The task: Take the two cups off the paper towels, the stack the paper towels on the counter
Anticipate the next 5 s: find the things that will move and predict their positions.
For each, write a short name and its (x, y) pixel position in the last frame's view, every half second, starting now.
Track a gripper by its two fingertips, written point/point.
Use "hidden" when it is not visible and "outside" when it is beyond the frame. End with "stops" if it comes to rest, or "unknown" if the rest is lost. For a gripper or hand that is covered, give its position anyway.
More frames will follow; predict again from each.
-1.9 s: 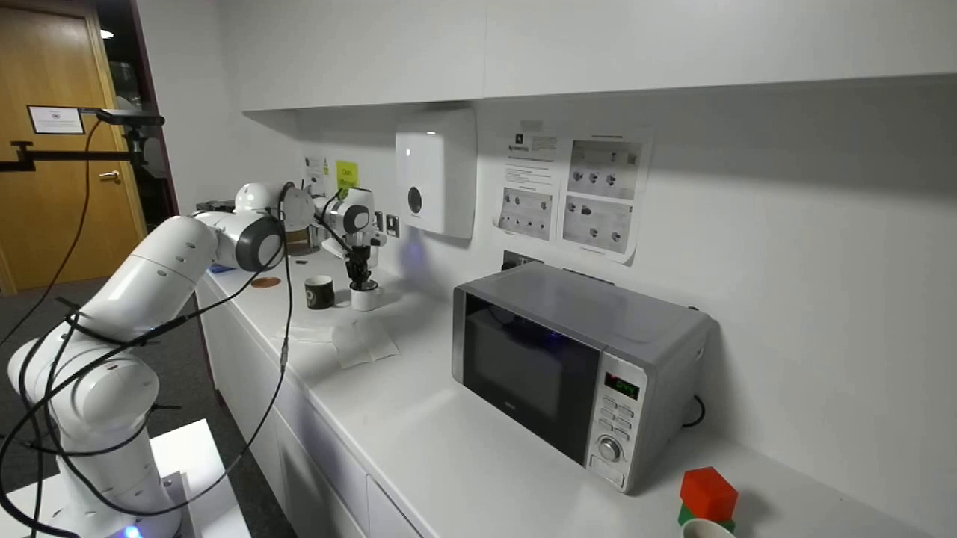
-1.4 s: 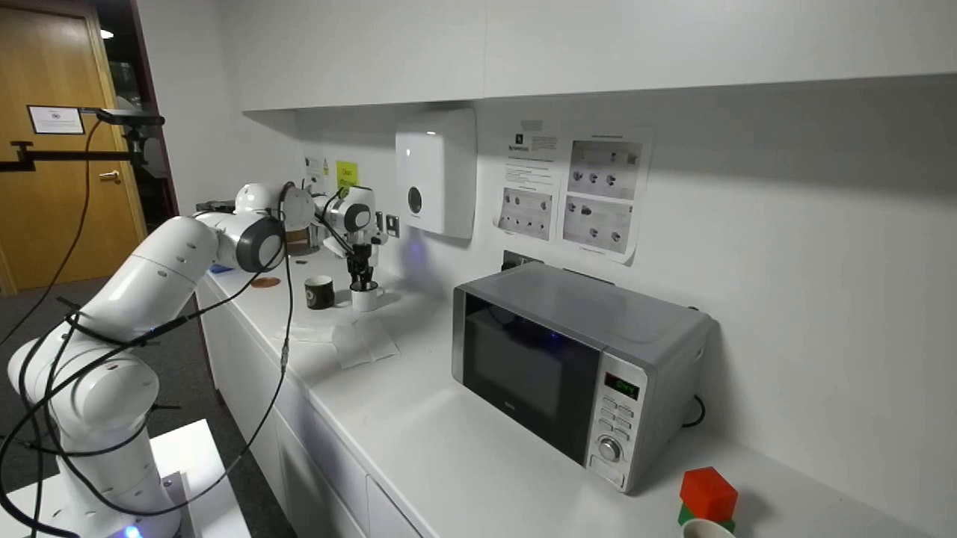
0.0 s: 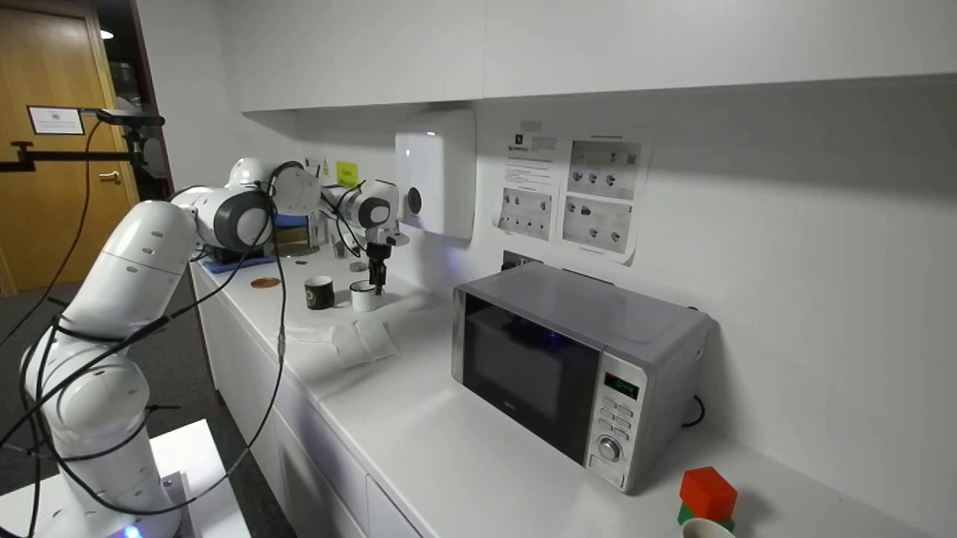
gripper: (378, 295)/(373, 285) (365, 306)/(361, 296) (357, 313)/(348, 304) (362, 327)/(343, 319) (353, 322)/(333, 310) (351, 316)/(336, 303) (345, 318)/(338, 304) (340, 321)/(335, 309) (339, 322)/(331, 313) stops

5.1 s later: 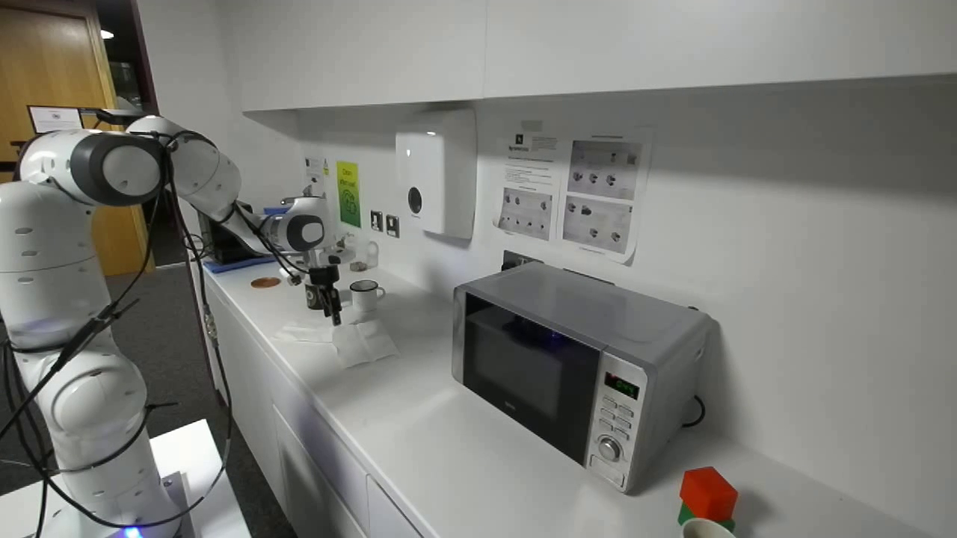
gripper: (338, 325)/(330, 316) (349, 318)/(341, 311) (350, 317)/(343, 310) (346, 321)/(336, 315) (348, 328)/(337, 324) (351, 337)/(340, 333) stops

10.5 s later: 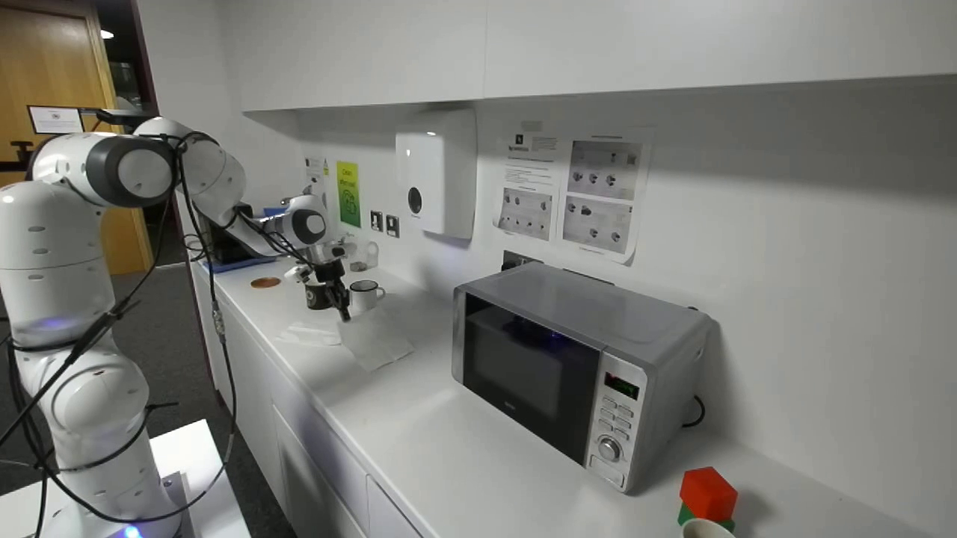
white paper towel: (374, 341) (365, 333) (359, 329) (356, 329) (353, 329) (348, 329) (344, 329) (333, 329) (331, 328) (331, 323) (327, 318)
gripper: (348, 321)/(348, 321) (339, 315)/(339, 315) (332, 313)/(332, 313) (325, 314)/(325, 314) (324, 315)/(324, 315) (324, 315)/(324, 315) (322, 318)/(322, 318) (303, 315)/(303, 315) (302, 317)/(302, 317) (304, 308)/(304, 308) (299, 298)/(299, 298)

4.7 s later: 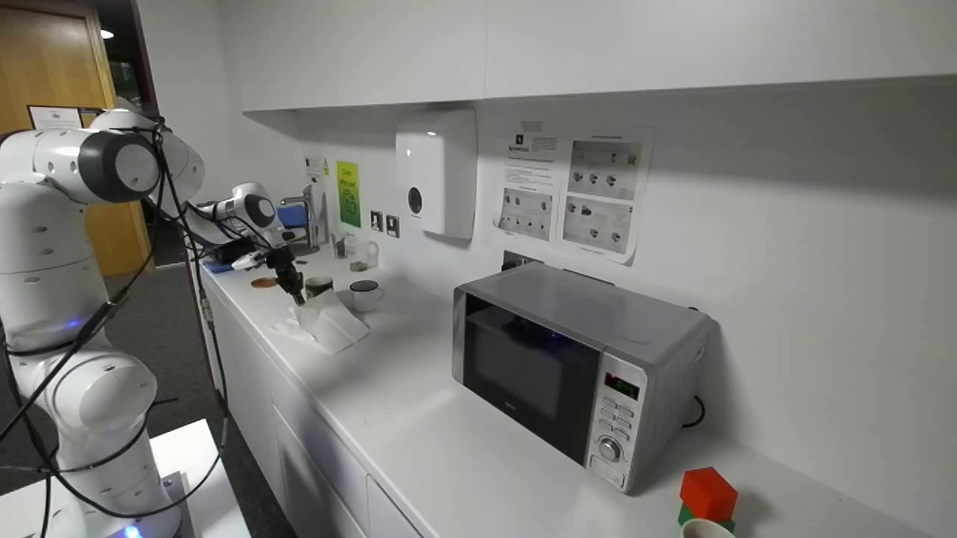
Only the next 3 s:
white paper towel: (330, 321) (325, 317) (320, 313) (315, 309) (312, 310) (309, 320) (308, 324)
gripper: (303, 304)/(303, 304) (298, 296)/(297, 297) (293, 292)/(293, 292) (290, 288)/(290, 288) (285, 289)/(285, 289) (289, 290)/(281, 293) (292, 286)/(277, 290)

